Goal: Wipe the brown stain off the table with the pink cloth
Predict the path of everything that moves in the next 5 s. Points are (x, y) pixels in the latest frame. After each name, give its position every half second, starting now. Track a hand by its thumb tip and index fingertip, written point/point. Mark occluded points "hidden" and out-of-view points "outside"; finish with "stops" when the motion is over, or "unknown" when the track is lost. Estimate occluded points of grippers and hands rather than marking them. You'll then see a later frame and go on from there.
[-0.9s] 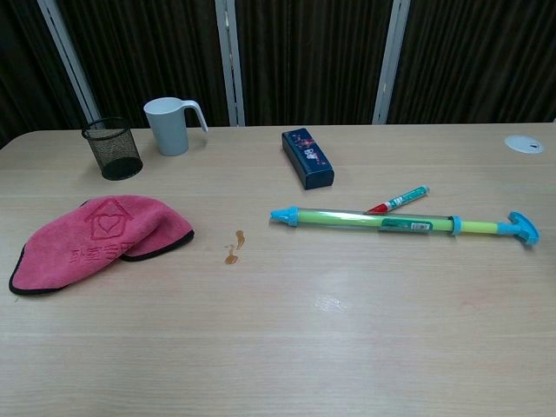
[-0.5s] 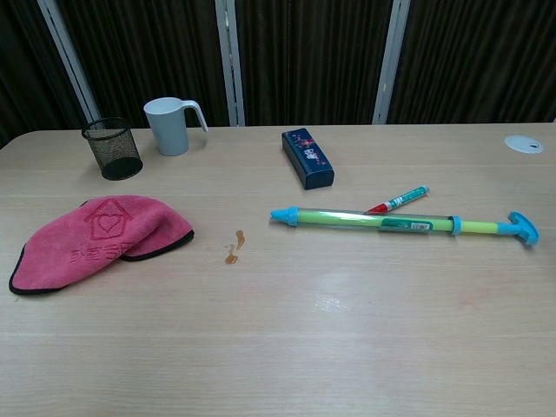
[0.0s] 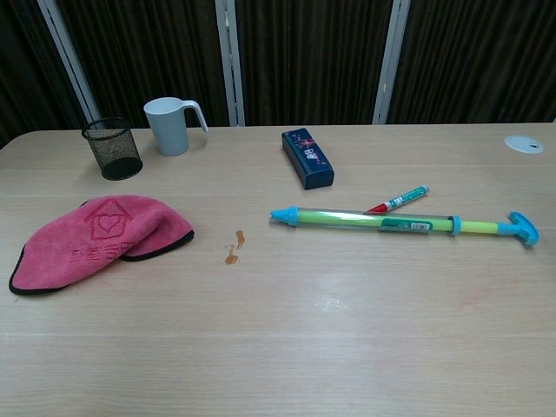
pink cloth: (100, 241) (100, 241) (100, 241) (100, 241) (112, 239) (168, 222) (277, 235) (278, 244) (217, 233) (180, 216) (232, 230)
green and blue water squirter: (405, 223) (405, 223) (405, 223) (405, 223) (405, 223) (405, 223) (405, 223) (405, 223) (405, 223) (405, 223) (442, 227)
robot hand: outside outside (30, 235)/(70, 169) (76, 247)/(111, 189) (103, 247)/(123, 213) (158, 230)/(172, 196) (261, 245)/(277, 207) (263, 253)/(280, 220) (206, 241)/(223, 211) (171, 222)/(188, 193) (222, 239)/(239, 209)

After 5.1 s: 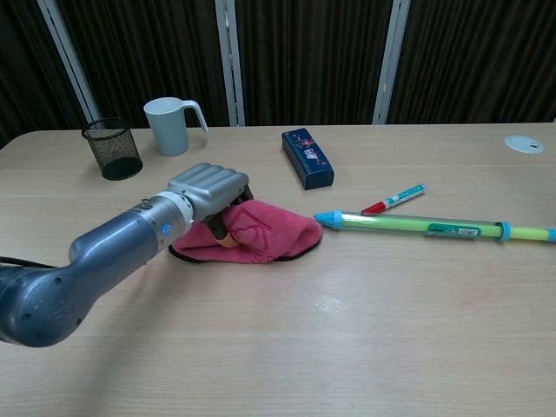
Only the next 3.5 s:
pink cloth: (246, 234) (267, 241) (206, 214) (192, 203) (244, 202) (212, 169) (125, 189) (114, 240)
robot hand: (236, 244)/(253, 214) (255, 252)/(273, 222) (197, 225)/(214, 196) (184, 210)/(201, 182) (233, 213)/(249, 181) (198, 181)/(213, 145) (84, 174)/(107, 114) (30, 182)/(65, 89)

